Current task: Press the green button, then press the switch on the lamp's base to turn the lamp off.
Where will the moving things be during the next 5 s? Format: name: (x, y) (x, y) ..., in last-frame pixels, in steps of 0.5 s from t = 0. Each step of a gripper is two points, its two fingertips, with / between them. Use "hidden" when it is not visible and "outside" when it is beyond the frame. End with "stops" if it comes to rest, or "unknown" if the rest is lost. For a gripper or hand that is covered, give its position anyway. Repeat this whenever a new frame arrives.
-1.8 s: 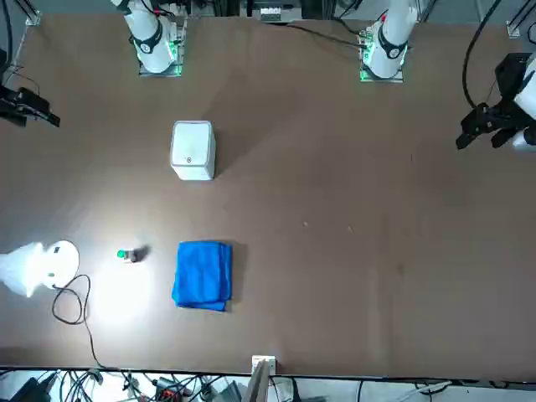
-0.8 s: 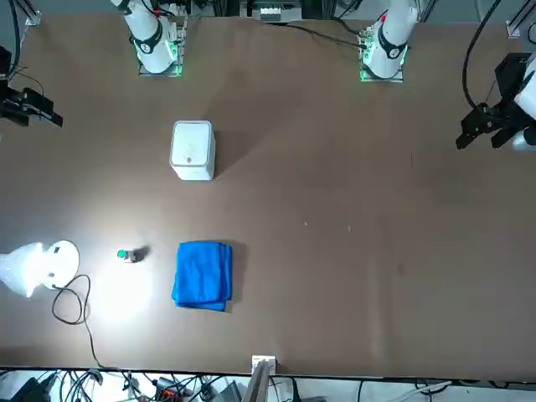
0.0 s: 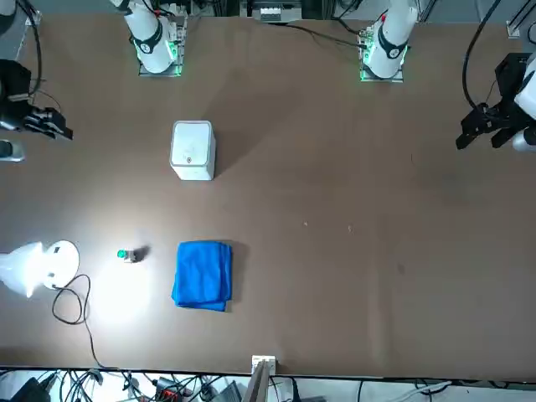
left gripper: (72, 138)/(72, 138) (95, 185)/(95, 185) (113, 224)/(113, 224) (120, 244)/(120, 244) (122, 251)/(122, 251) (125, 254)/(125, 254) stops

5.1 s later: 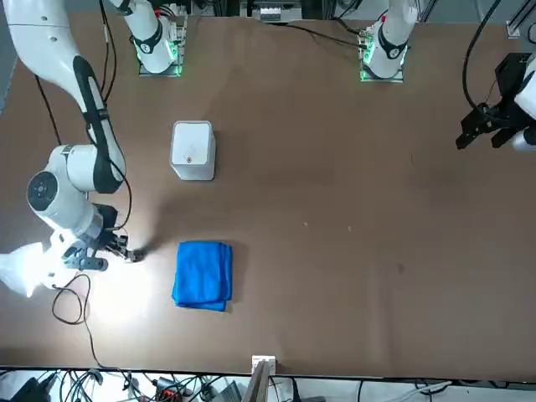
left gripper: (127, 255)/(127, 255) (127, 255)/(127, 255) (123, 250)/(123, 250) (109, 232)/(109, 232) (84, 198)/(84, 198) (54, 173)/(54, 173) (53, 211)/(53, 211) (56, 242)/(56, 242) (57, 246)/(57, 246) (59, 247)/(59, 247) (61, 248)/(61, 248)

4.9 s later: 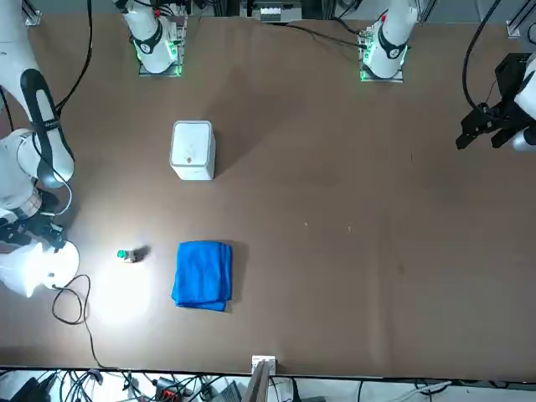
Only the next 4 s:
left gripper: (61, 248)/(61, 248) (62, 248)/(62, 248) (63, 249)/(63, 249) (63, 249)/(63, 249) (55, 225)/(55, 225) (54, 188)/(54, 188) (81, 166)/(81, 166) (108, 158)/(108, 158) (88, 146)/(88, 146)

